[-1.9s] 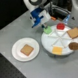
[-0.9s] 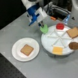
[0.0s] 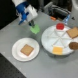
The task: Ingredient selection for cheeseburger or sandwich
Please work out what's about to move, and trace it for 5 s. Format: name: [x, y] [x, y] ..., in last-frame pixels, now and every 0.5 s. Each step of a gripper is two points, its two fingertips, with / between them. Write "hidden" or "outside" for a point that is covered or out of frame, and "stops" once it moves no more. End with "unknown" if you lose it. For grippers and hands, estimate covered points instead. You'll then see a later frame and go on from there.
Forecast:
green lettuce leaf: [35, 29] [24, 37] [23, 41] [23, 44] [24, 45] [24, 47] [24, 48] [24, 48] [25, 48] [28, 52] [28, 52]
gripper: [33, 27]/[33, 27] [22, 36]/[23, 36] [21, 38]/[21, 38] [21, 42]/[22, 42] [22, 43]/[22, 43] [22, 46]/[22, 46] [22, 46]/[23, 46] [23, 47]/[23, 47] [23, 47]/[23, 47] [22, 47]/[25, 47] [21, 46]/[26, 47]

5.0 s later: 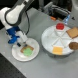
gripper: [21, 46]/[26, 47] [21, 40]/[27, 40] [33, 31]/[38, 33] [47, 28]/[54, 33] [52, 29]/[61, 34] [57, 33]/[66, 38] [56, 33]/[66, 38] [56, 33]/[66, 38] [56, 34]/[65, 39] [56, 34]/[65, 38] [55, 35]/[64, 38]

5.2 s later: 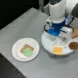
bread slice: [73, 33] [73, 32] [73, 32] [72, 31] [68, 28] hidden hidden hidden hidden [62, 26] [62, 26]
brown burger patty: [74, 46] [74, 46] [74, 46] [75, 44] [76, 40] [75, 35] [74, 34] stops
yellow cheese slice: [58, 51] [58, 51] [58, 51] [59, 51] [66, 50] [71, 48] [72, 47] stops
gripper: [55, 35]/[64, 39] [55, 36]/[64, 40] [55, 36]/[64, 41] [55, 36]/[65, 40] [55, 37]/[65, 38] [53, 37]/[64, 36] [53, 38]/[63, 36] [52, 36]/[63, 35] [53, 32]/[64, 33] [49, 27]/[60, 31] [43, 21]/[52, 25]

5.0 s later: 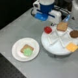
gripper: [43, 21]/[52, 25] [40, 19]/[48, 23] [41, 21]/[48, 23] [42, 23]/[49, 23] [44, 26]/[50, 26] [45, 28]/[50, 27] [45, 28]/[51, 28] [45, 29]/[51, 28] [45, 29]/[51, 28] [46, 29]/[51, 28] [46, 29]/[51, 27]

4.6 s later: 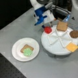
red tomato slice: [48, 30] [48, 30] [48, 30] [48, 30] [48, 30] [48, 30] [47, 30] [44, 30] [41, 30] [34, 35] [28, 40]
gripper: [46, 29]/[51, 28] [46, 29]/[51, 27] [47, 30]/[52, 27] [46, 29]/[51, 27] [46, 29]/[51, 27] [46, 29]/[49, 28] [45, 30]/[45, 29] [43, 29]/[43, 29] [39, 28]/[40, 28] [32, 35]/[33, 35] [26, 39]/[26, 39]

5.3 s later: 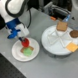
red tomato slice: [25, 43] [25, 44] [25, 46] [24, 47] [24, 48] [25, 48] [25, 48] [26, 47] [26, 48] [27, 49] [28, 50]
gripper: [24, 42]/[24, 42] [22, 44]/[23, 44] [23, 45]/[23, 45] [23, 46]/[23, 46] [23, 47]/[23, 47] [23, 47]/[24, 47] [24, 47]/[24, 47] [24, 47]/[24, 47] [24, 47]/[25, 47] [22, 47]/[28, 47] [20, 46]/[27, 46]

